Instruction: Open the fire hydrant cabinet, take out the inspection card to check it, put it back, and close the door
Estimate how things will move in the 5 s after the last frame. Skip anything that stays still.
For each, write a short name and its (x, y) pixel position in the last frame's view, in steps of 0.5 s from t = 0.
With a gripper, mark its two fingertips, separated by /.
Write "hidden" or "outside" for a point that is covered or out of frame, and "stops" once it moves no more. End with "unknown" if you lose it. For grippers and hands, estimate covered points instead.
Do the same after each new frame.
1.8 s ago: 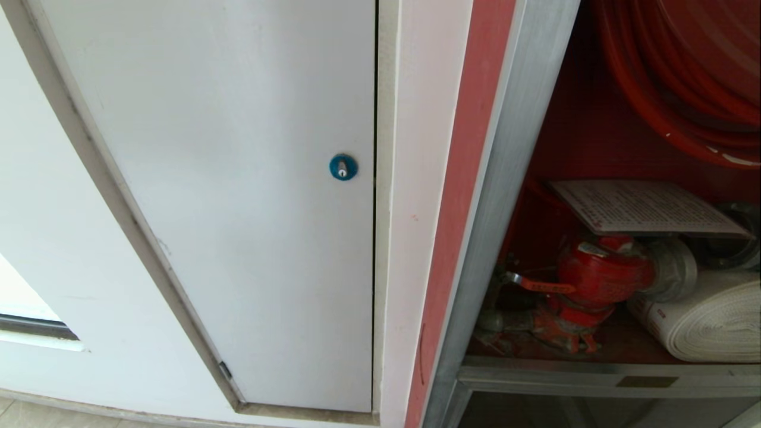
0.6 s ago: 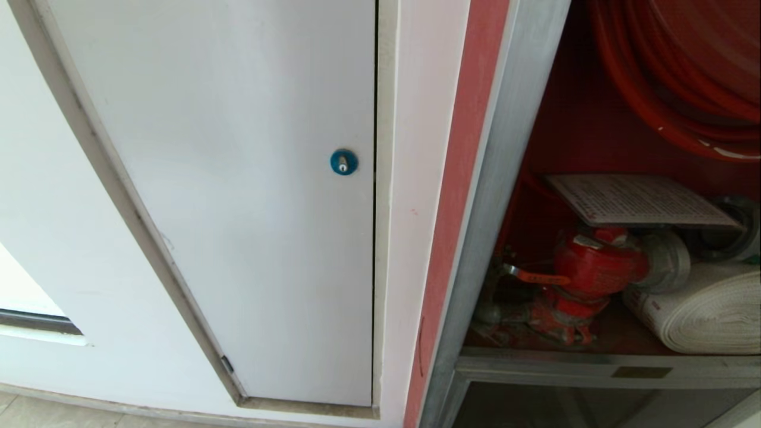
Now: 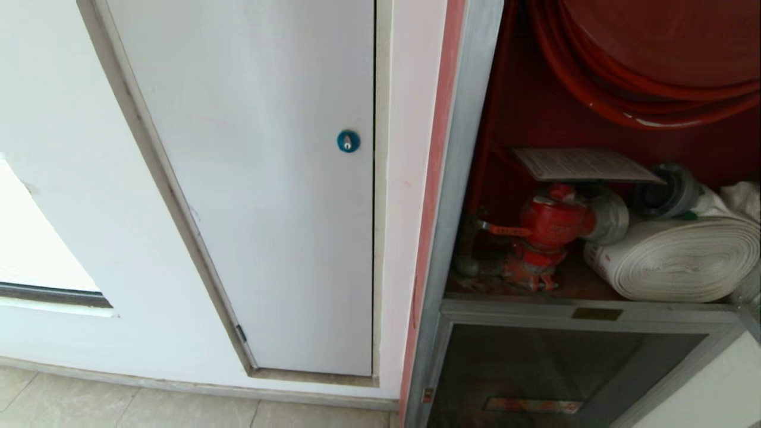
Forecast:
frosted glass cabinet door with hexagonal sticker: (754, 307) (742, 271) (731, 241) (724, 221) (720, 211) (717, 202) stops

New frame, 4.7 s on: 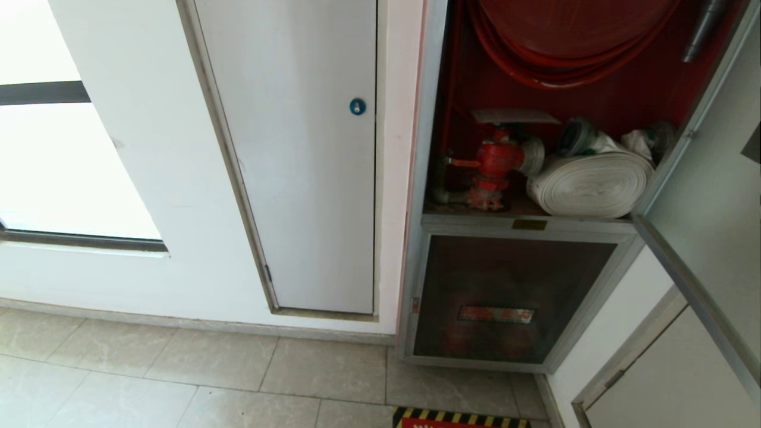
frosted glass cabinet door with hexagonal sticker: (717, 202) (717, 202) (717, 202) (717, 202) (717, 207) (716, 213) (714, 218) (711, 216) (705, 207) (697, 176) (676, 156)

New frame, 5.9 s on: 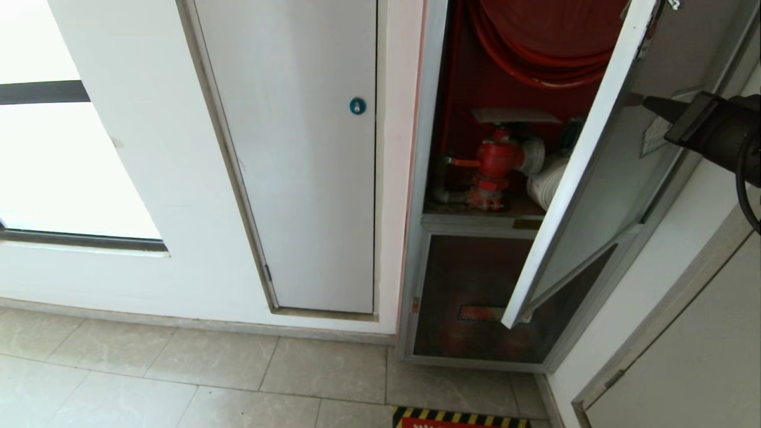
frosted glass cabinet door with hexagonal sticker: (637, 124) (610, 114) (583, 104) (574, 100) stops
robot's right gripper: (657, 101)/(658, 101) (601, 90)/(602, 91) (567, 97)/(568, 97) (545, 104)/(546, 105) (534, 117)/(535, 118) (543, 114)/(544, 114) (579, 116)/(580, 116) (670, 134)/(671, 134) outside outside outside

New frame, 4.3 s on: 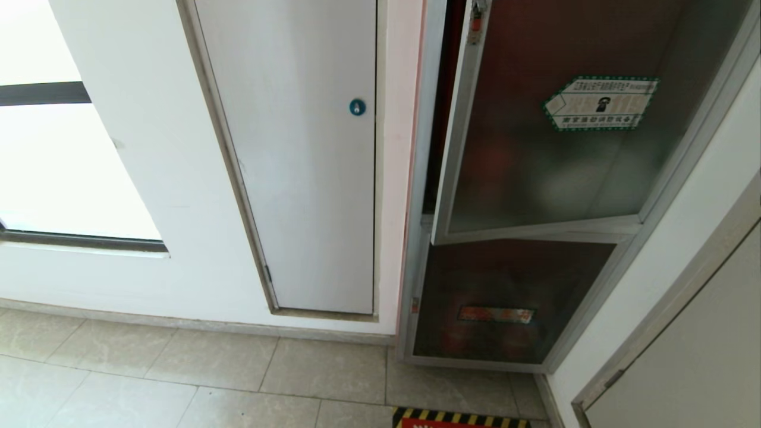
frosted glass cabinet door with hexagonal sticker: (573, 99) (573, 99) (573, 99) (580, 102) (587, 105) (608, 117) (637, 137) (654, 170) (671, 204) (683, 226) (683, 226)

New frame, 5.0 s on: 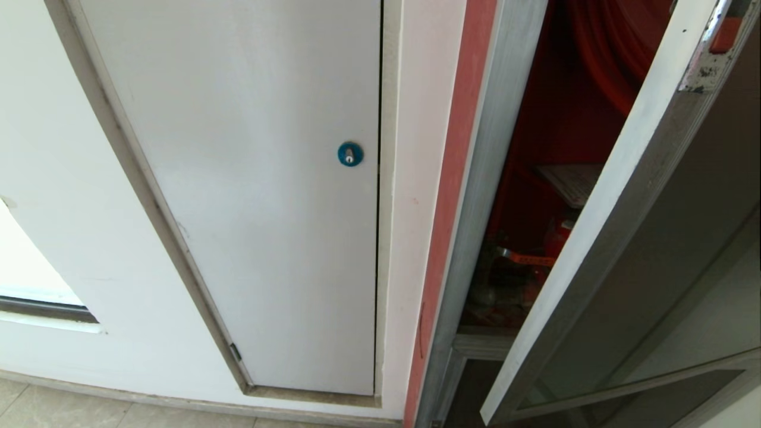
frosted glass cabinet door with hexagonal sticker: (683, 226) (683, 226) (683, 226) (683, 226) (683, 226) (683, 226) (679, 221) (667, 204) (660, 191) (653, 178) (649, 170)
robot's right gripper: outside outside outside outside outside (748, 227)/(747, 226) (686, 172)/(685, 172) (621, 129)/(621, 129) (582, 103)/(583, 104) (557, 95)/(558, 95) (547, 91)/(548, 91)

